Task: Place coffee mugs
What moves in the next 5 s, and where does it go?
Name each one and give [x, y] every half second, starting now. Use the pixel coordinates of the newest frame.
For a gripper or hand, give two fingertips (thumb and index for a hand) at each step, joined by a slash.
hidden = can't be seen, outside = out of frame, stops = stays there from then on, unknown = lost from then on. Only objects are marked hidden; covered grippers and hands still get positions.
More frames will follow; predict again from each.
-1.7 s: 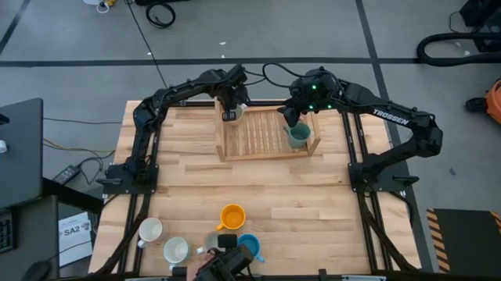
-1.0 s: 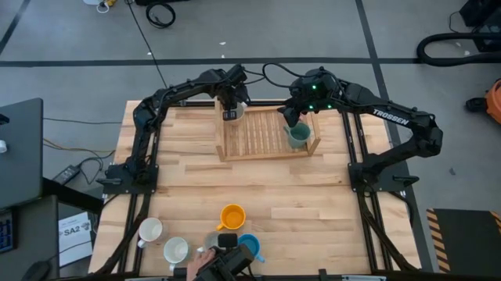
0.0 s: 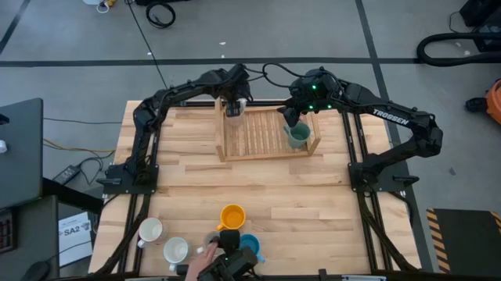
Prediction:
hand on the left: [208, 258]/[216, 244] [208, 266]/[216, 250] [207, 273]/[215, 256] outside outside outside outside outside outside outside outside
robot's left gripper: [236, 94]/[237, 104] [239, 99]/[238, 109] [237, 94]/[236, 104] [212, 107]/[214, 119] [185, 148]/[186, 161] [196, 181]/[194, 194] [206, 191]/[204, 203] stops
robot's right gripper: [277, 111]/[282, 105] [277, 111]/[282, 105] [277, 111]/[282, 105] [275, 115]/[279, 109] [255, 147]/[257, 139] [241, 189]/[242, 180] [236, 203]/[237, 193] [236, 208]/[237, 198] [237, 203]/[239, 194] [237, 203]/[239, 193] [236, 209]/[238, 200]

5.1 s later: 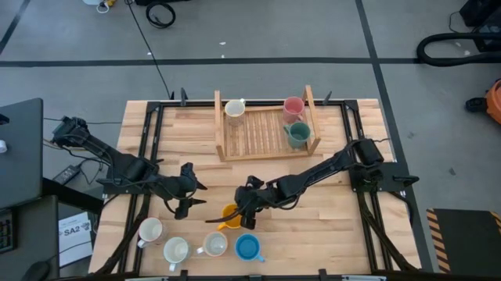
yellow mug: [233, 216] [239, 214] [239, 212] [240, 203] [247, 174] [259, 138] [265, 121] [271, 107] [272, 110] stops
robot's right gripper: [236, 209]/[238, 200] [239, 209]/[242, 201] [240, 206]/[241, 204] [240, 197]/[240, 196] [247, 167]/[247, 166] [262, 125]/[263, 123] [269, 101]/[270, 100] [272, 102]/[272, 100] stops

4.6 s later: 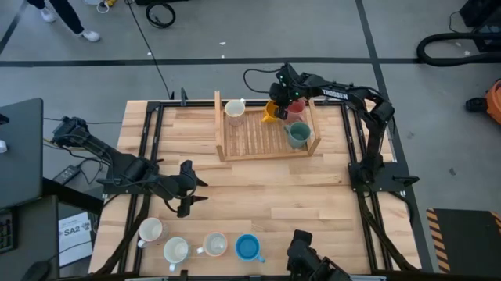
robot's right gripper: [273, 105]/[274, 103] [275, 104]/[276, 102] [275, 104]/[276, 101] [274, 105]/[276, 99] [274, 104]/[277, 97] [277, 110]/[279, 104] [275, 110]/[276, 103] [276, 105]/[278, 99] [270, 104]/[272, 98] [263, 112]/[267, 106] [269, 113]/[273, 107]

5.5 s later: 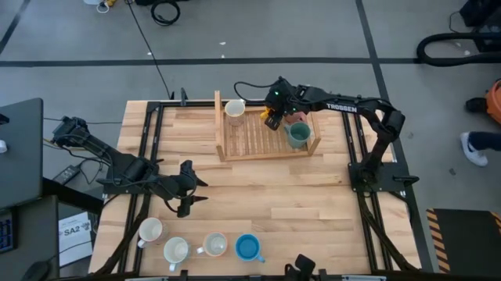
hand on the right: outside outside outside [310, 279]/[309, 271] [309, 277]/[308, 269] [309, 274]/[307, 266] [308, 272]/[306, 263] stops
robot's right gripper: [269, 114]/[272, 109] [268, 118]/[271, 112] [270, 117]/[271, 115] [272, 118]/[273, 117] [276, 117]/[276, 115] [277, 117]/[276, 115] [276, 117]/[276, 115] [276, 118]/[275, 115] [277, 115]/[275, 112] stops

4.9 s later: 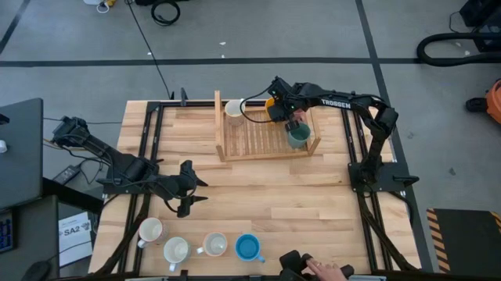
light grey mug: [214, 244] [214, 244] [214, 244] [214, 244] [214, 244] [214, 244] [214, 244] [211, 242] [207, 240] [221, 211] [226, 178]
robot's left gripper: [208, 186]/[208, 198] [208, 186]/[208, 198] [212, 187]/[212, 200] [218, 190]/[216, 202] [217, 222]/[214, 233] [217, 227]/[215, 238] [216, 228]/[215, 238] [214, 231]/[213, 236] [214, 231]/[214, 233] [228, 200]/[229, 202] [225, 167]/[226, 168]
robot's right gripper: [280, 115]/[278, 110] [279, 116]/[277, 110] [274, 120]/[272, 114] [260, 153]/[259, 145] [255, 173]/[253, 166] stops

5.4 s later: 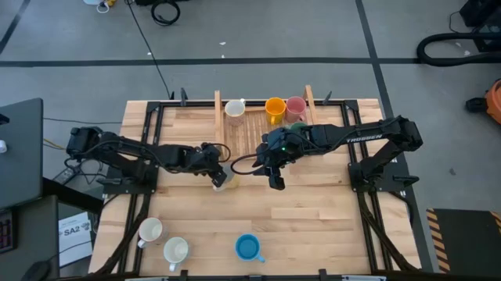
light grey mug: [224, 177] [224, 176] [225, 175] [226, 174] [227, 173] [227, 173] [227, 173] [227, 173] [230, 174] [233, 176] [235, 177]
robot's left gripper: [221, 167]/[222, 168] [220, 167]/[223, 169] [221, 165]/[225, 170] [222, 165]/[227, 170] [218, 161]/[224, 167] [209, 161]/[214, 167] stops
robot's right gripper: [254, 176]/[253, 168] [254, 176]/[253, 168] [254, 176]/[253, 168] [254, 176]/[253, 168] [248, 170]/[249, 163] [238, 156]/[240, 150] [233, 158]/[236, 152] [232, 163]/[234, 157] [233, 166]/[236, 160] [233, 170]/[235, 165] [236, 167]/[237, 165]

